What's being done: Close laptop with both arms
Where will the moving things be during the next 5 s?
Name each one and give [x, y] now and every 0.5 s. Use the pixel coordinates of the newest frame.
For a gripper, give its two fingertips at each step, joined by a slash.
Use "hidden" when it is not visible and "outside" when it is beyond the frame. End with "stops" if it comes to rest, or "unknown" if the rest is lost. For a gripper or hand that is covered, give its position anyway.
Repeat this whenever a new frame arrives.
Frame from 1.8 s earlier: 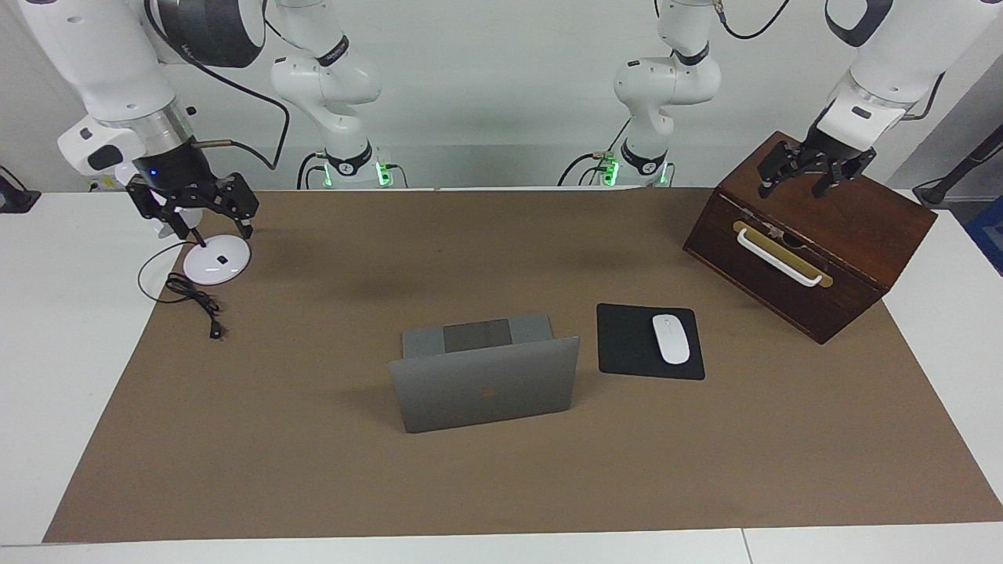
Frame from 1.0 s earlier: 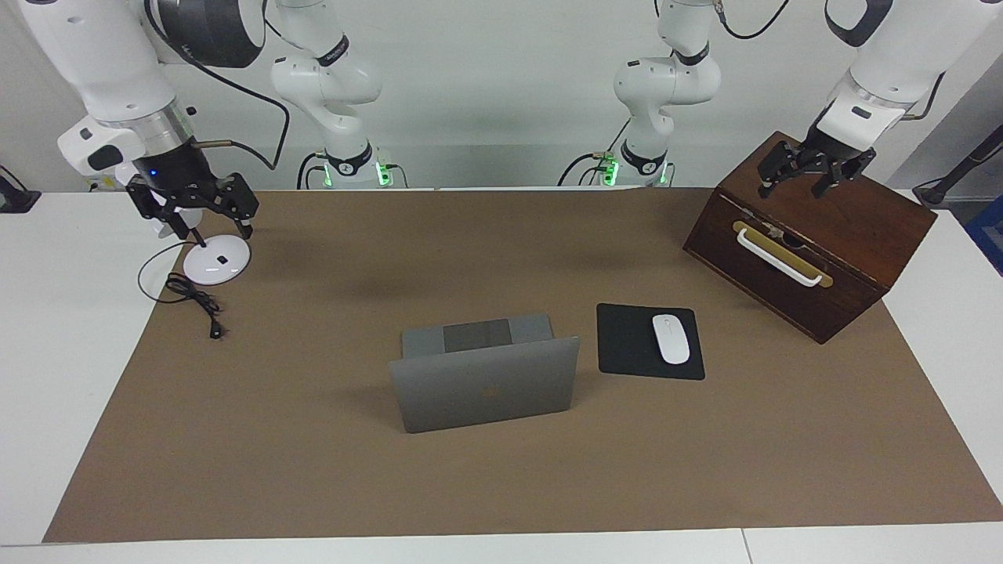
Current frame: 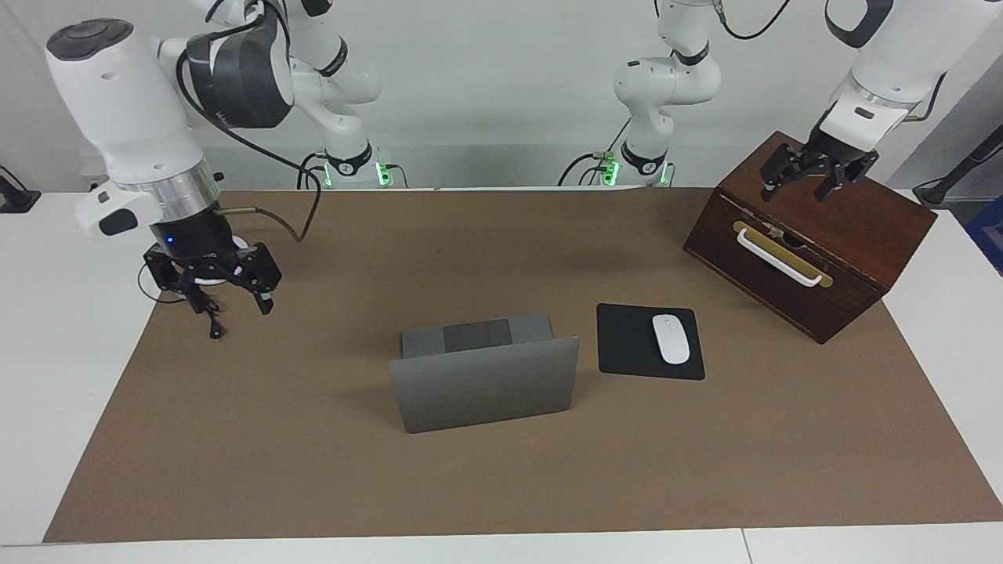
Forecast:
robot's left gripper: [770, 196]/[820, 194] [772, 206]/[816, 206] [782, 218]/[784, 218] [725, 234]/[725, 234] [668, 244]/[669, 244] [614, 261]/[614, 261] [572, 284]/[573, 284] [551, 300]/[551, 300] [546, 315]/[547, 315] [542, 323]/[543, 323] [543, 328]/[544, 328]
robot's right gripper: [203, 309]/[265, 310] [261, 349]/[307, 348] [290, 350]/[297, 350] [297, 353]/[297, 353] [333, 355]/[334, 355] [369, 349]/[369, 350] [369, 349]/[370, 349] [358, 357]/[359, 357] [349, 368]/[350, 368] [389, 370]/[389, 370] [422, 360]/[423, 360]

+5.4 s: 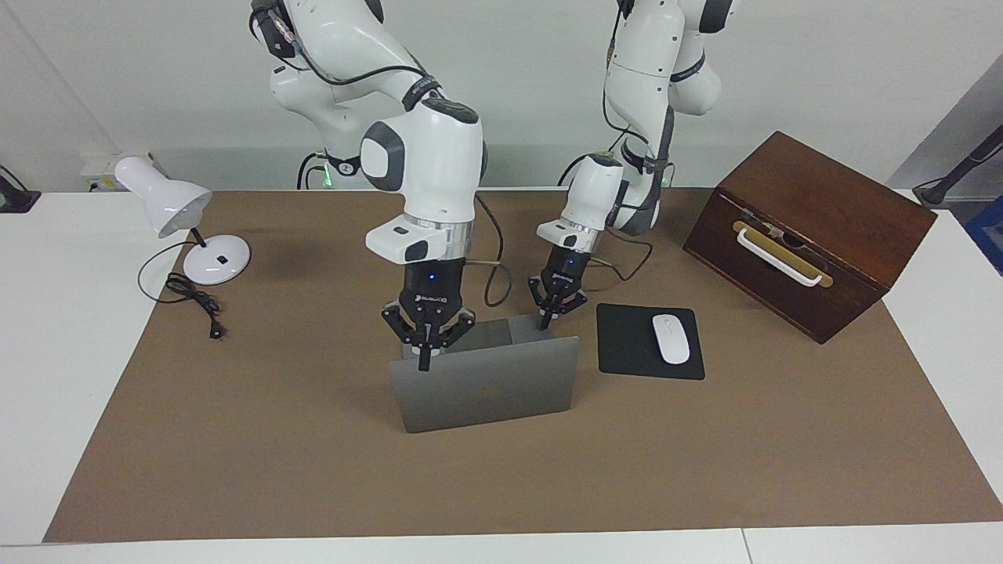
robot's right gripper: [423, 369]/[423, 369] [429, 380]/[429, 380] [449, 395]/[450, 395] [455, 395]/[455, 395] [461, 394]/[461, 394] [469, 388]/[469, 388] [483, 371]/[484, 371] [492, 359]/[492, 359] [483, 349]/[484, 349] [483, 341]/[484, 341] [484, 337]/[484, 337]

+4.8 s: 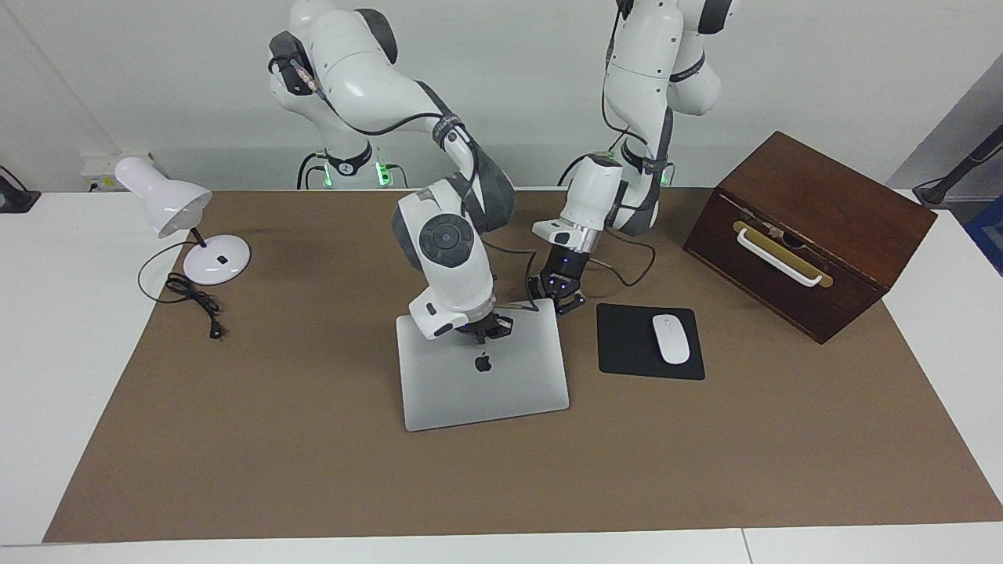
robot's left gripper: [543, 329]/[543, 329] [543, 329]/[543, 329] [543, 329]/[543, 329] [543, 329]/[543, 329] [543, 329]/[543, 329] [543, 329]/[543, 329] [543, 329]/[543, 329] [543, 329]/[544, 329] [550, 317]/[550, 317] [564, 296]/[564, 296] [640, 258]/[640, 258]
robot's right gripper: [483, 340]/[483, 340] [485, 335]/[485, 335] [485, 335]/[486, 335] [486, 335]/[486, 335] [485, 330]/[485, 330] [480, 323]/[481, 323] [466, 315]/[466, 315] [423, 312]/[423, 312] [377, 305]/[378, 305] [324, 298]/[361, 301] [250, 289]/[314, 291]

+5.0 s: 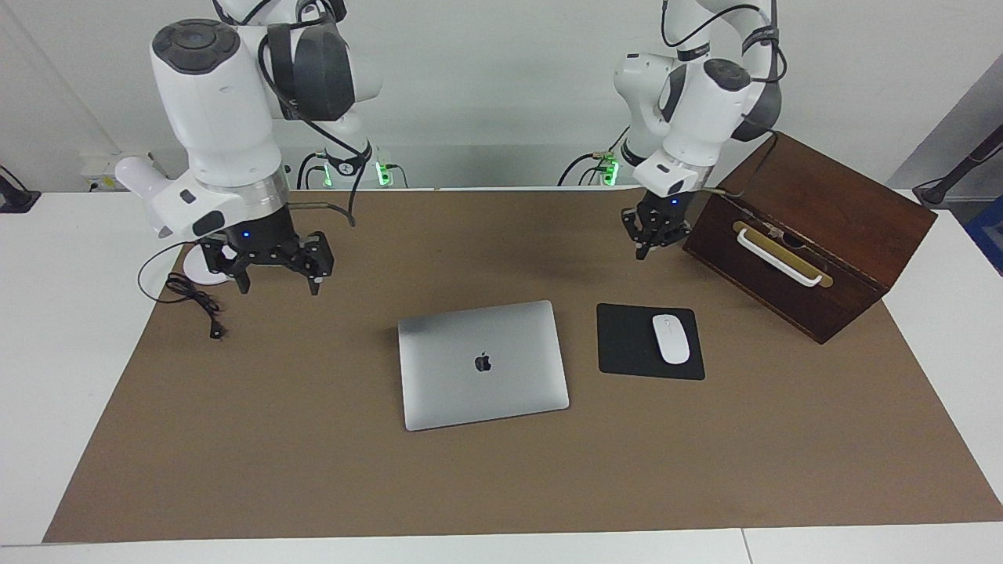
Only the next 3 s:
robot's left gripper: [640, 258]/[640, 258] [725, 227]/[725, 227] [753, 209]/[784, 210] [767, 199]/[817, 199] [776, 214]/[827, 212] [761, 225]/[811, 224] [758, 221]/[807, 219]
robot's right gripper: [250, 289]/[314, 291] [183, 255]/[247, 261] [165, 244]/[225, 248] [135, 232]/[193, 237] [145, 233]/[204, 236] [157, 231]/[214, 237] [169, 231]/[226, 236]

